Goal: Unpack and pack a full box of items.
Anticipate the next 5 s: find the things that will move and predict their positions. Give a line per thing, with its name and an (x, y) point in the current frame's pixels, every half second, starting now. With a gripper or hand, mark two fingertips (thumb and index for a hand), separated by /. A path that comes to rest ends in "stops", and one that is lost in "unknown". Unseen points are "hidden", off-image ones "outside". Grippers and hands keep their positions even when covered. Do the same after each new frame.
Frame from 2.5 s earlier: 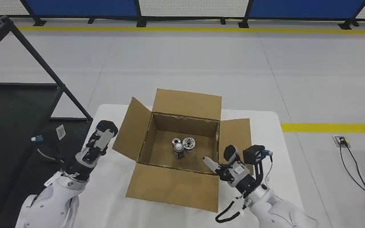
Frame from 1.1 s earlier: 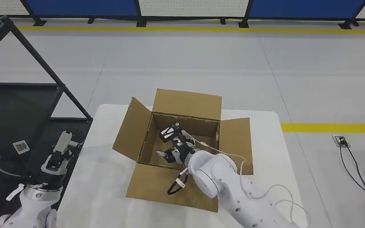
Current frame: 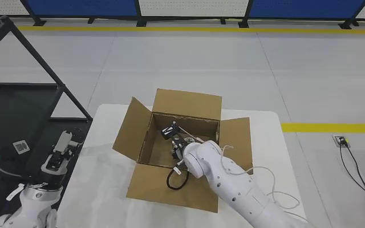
small spray can: (179, 150) (179, 145) (184, 139) (215, 129) (252, 126) (277, 146) (276, 154) (274, 155) stops
robot's right gripper: (171, 151)/(185, 143) (173, 143)/(181, 138) (180, 134)/(189, 129) (182, 132)/(192, 127) (254, 121)/(266, 123) (275, 144)/(285, 147) (276, 149)/(286, 153) (272, 150)/(282, 153) (265, 150)/(287, 157) (275, 133)/(311, 150) (237, 133)/(276, 132)

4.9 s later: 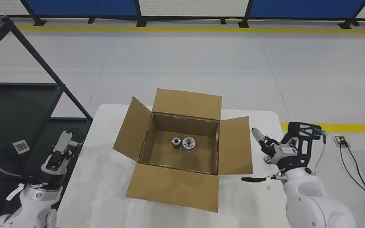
wide round metal part with holes: (189, 144) (189, 144) hidden (189, 144) (189, 144) (189, 143) (190, 140) (203, 143) (234, 155) (266, 167) (278, 172)
robot's right gripper: (251, 129)/(290, 135) (182, 149)/(216, 130) (164, 147)/(193, 131) (177, 146)/(204, 133) (177, 149)/(204, 136) (182, 146)/(197, 140) (181, 141)/(193, 136) (184, 139)/(198, 133) (234, 132)/(252, 131) (271, 160)/(289, 165) (262, 172)/(278, 176)

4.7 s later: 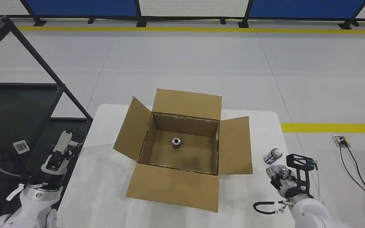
robot's left gripper: (77, 129)/(67, 133) (77, 129)/(67, 133) (77, 129)/(67, 133) (77, 129)/(67, 133) (77, 129)/(67, 133) (77, 129)/(67, 133) (66, 130)/(53, 132) (54, 130)/(39, 133) stops
robot's right gripper: (269, 169)/(285, 173) (262, 172)/(277, 175) (265, 172)/(281, 176) (265, 172)/(280, 176) (262, 168)/(292, 177) (262, 148)/(299, 160) (209, 144)/(248, 133) (158, 149)/(188, 130) (158, 147)/(186, 132) (163, 146)/(191, 135) (169, 145)/(184, 139)

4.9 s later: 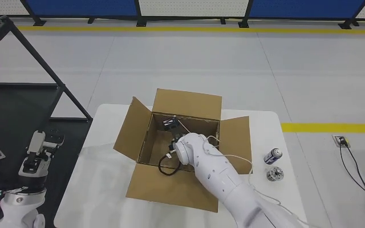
small metal cylinder: hidden (175, 138) (173, 131) (198, 130) (255, 133) (271, 160) (266, 177) (258, 181) stops
robot's right gripper: (168, 145)/(186, 138) (168, 141)/(176, 138) (164, 131)/(172, 128) (189, 127)/(199, 124) (249, 129)/(259, 131) (265, 156)/(276, 158) (258, 176)/(267, 177) (252, 178)/(261, 179) (250, 177)/(260, 177) (247, 178)/(263, 179) (241, 171)/(273, 175)

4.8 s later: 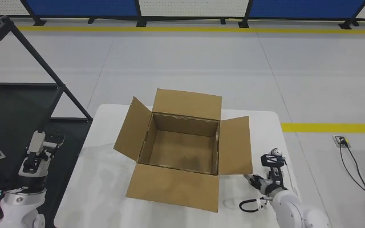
cardboard box: (180, 146) (180, 146) (180, 146) (180, 146) (175, 144) (171, 143) stops
robot's right gripper: (243, 173)/(271, 176) (236, 164)/(257, 168) (235, 156)/(235, 156) (223, 148)/(223, 148) (214, 143)/(214, 144) (209, 140)/(209, 140) (228, 140)/(229, 140) (249, 152)/(271, 159) (248, 155)/(274, 159) (248, 186)/(279, 174) (242, 186)/(270, 174)

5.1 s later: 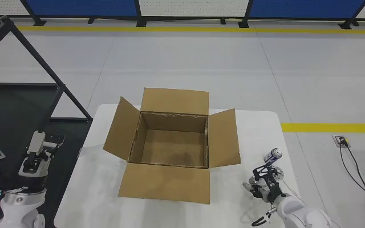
small metal cylinder: (255, 180) (249, 168) (244, 156) (239, 146) hidden hidden hidden (161, 136) (161, 136) hidden hidden
robot's right gripper: (242, 185)/(269, 174) (250, 175)/(257, 173) (253, 151)/(260, 150) (220, 146)/(228, 142) (177, 144)/(184, 140) (168, 135)/(175, 131) (168, 136)/(175, 132) (159, 135)/(165, 131) (161, 139)/(167, 136) (164, 142)/(170, 139) (165, 143)/(172, 141)

